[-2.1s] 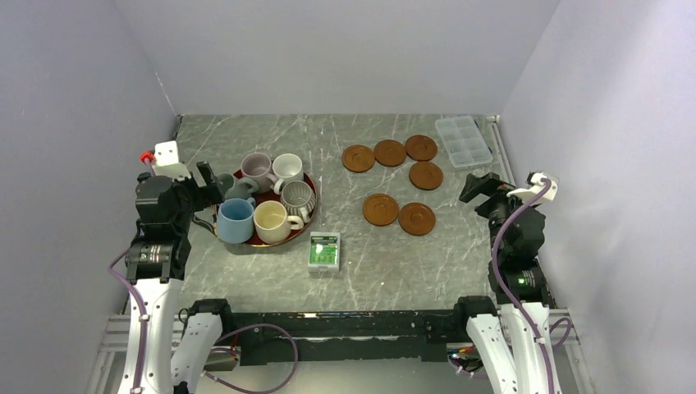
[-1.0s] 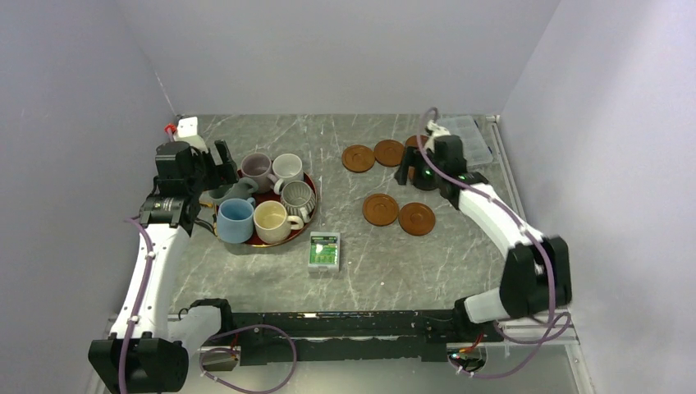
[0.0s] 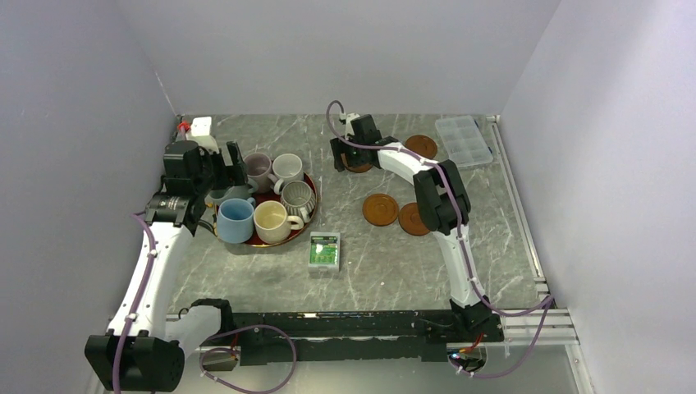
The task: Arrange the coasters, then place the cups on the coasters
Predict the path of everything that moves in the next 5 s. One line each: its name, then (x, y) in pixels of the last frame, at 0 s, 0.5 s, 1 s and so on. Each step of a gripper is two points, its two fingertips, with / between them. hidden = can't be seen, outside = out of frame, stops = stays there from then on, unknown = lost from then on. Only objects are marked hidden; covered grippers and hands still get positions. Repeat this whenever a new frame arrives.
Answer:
brown wooden coaster: (358, 158) (358, 160) (360, 174) (361, 177) stops
brown wooden coaster: hidden hidden (389, 152) (389, 152) hidden (389, 152) (389, 152) (390, 157) (391, 163) (389, 166) (387, 167)
robot's right gripper: (335, 167)/(355, 161) (334, 169)/(353, 163) (338, 183)/(357, 177) (339, 182)/(359, 176) (349, 146)/(372, 142) (369, 148)/(389, 147) (369, 154)/(388, 153) (369, 158)/(388, 158) (372, 166)/(390, 167) (364, 168)/(382, 168) (362, 162)/(382, 162)

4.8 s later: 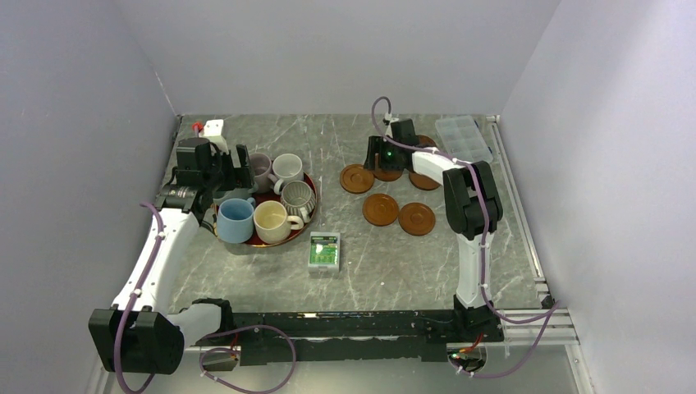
brown wooden coaster: (381, 209) (381, 209) (381, 209) (379, 210) (370, 211) (364, 209) stops
robot's right gripper: (364, 167)/(382, 168) (364, 164)/(384, 164) (360, 203)/(379, 203) (359, 208)/(377, 209) (346, 210)/(364, 210) (340, 205)/(358, 205) (339, 205)/(357, 205) (357, 189)/(379, 189) (401, 207)/(422, 213) (400, 215)/(418, 221) (393, 215)/(406, 219)

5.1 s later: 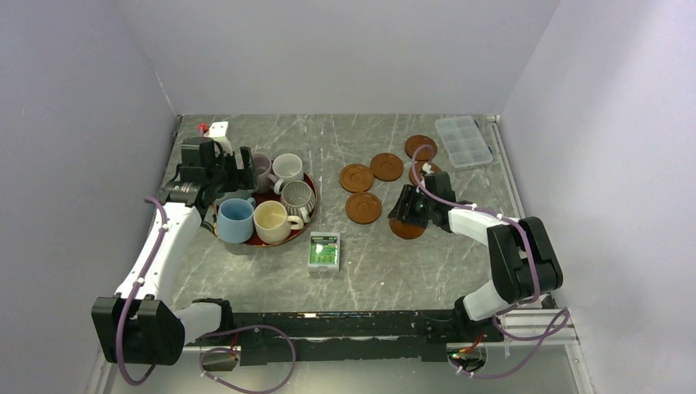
brown wooden coaster: (421, 148) (421, 148) (421, 148) (421, 148) (421, 148) (421, 148) (421, 148) (421, 148) (421, 156) (422, 169) (420, 171)
brown wooden coaster: (425, 175) (425, 175) (425, 175) (425, 175) (425, 175) (425, 175) (425, 175) (425, 175) (427, 182) (429, 196) (430, 200)
robot's right gripper: (389, 216)/(402, 220) (380, 216)/(393, 220) (378, 215)/(390, 219) (386, 198)/(403, 201) (404, 166)/(423, 170) (404, 148)/(421, 152) (402, 142)/(418, 146) (404, 144)/(420, 149) (405, 154)/(421, 160) (405, 165)/(421, 171) (401, 168)/(416, 173)

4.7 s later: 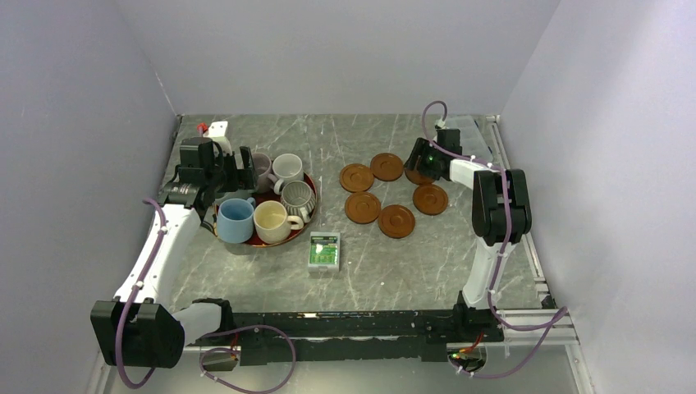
robot's right gripper: (403, 167)/(419, 173) (401, 168)/(416, 173) (401, 163)/(418, 169) (410, 173)/(429, 179) (410, 189)/(429, 196) (409, 195)/(427, 201) (406, 196)/(424, 202) (403, 197)/(421, 203) (402, 196)/(418, 203) stops

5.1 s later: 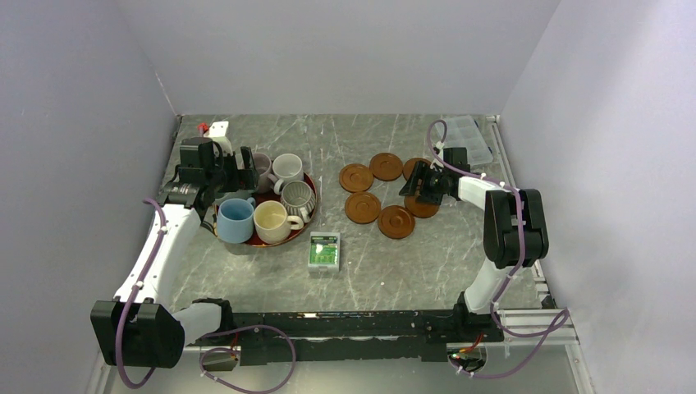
striped ribbed cup: (298, 200) (298, 200) (298, 200) (298, 200) (298, 200) (298, 200) (298, 200) (298, 200) (302, 196) (327, 186) (373, 170)
robot's right gripper: (400, 193)/(416, 200) (399, 192)/(416, 198) (384, 178)/(403, 180) (320, 187)/(339, 181) (299, 192)/(315, 186) (306, 192)/(316, 187) (309, 191)/(313, 189) (312, 191)/(314, 190) (317, 182)/(319, 181) (343, 174)/(345, 172) (394, 161)/(396, 160)

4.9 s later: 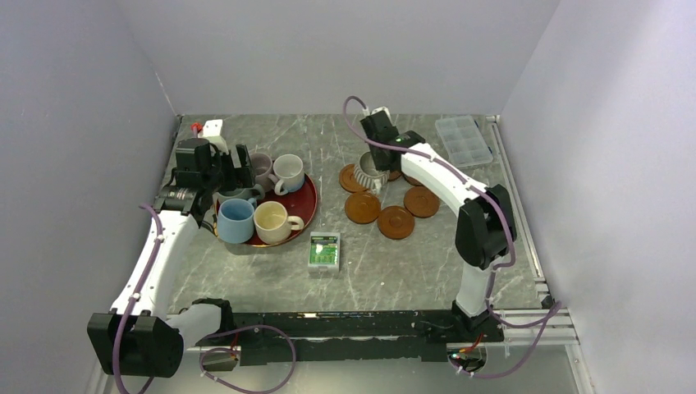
striped ribbed cup: (371, 172) (381, 163) (384, 161) stops
robot's left gripper: (225, 174)/(255, 172) (225, 174)/(255, 172) (226, 174)/(256, 172) (226, 174)/(256, 172) (226, 174)/(256, 172) (227, 174)/(257, 172) (227, 174)/(257, 172) (227, 174)/(257, 172) (224, 174)/(254, 172) (205, 176)/(236, 169) (202, 175)/(234, 168)
robot's right gripper: (386, 164)/(389, 163) (398, 152)/(401, 152) (398, 152)/(401, 151) (401, 151)/(403, 150) (401, 151)/(403, 150) (400, 152)/(403, 151) (396, 151)/(406, 147) (393, 151)/(409, 145) (383, 138)/(403, 131) (309, 175)/(324, 162) (278, 202)/(292, 191)

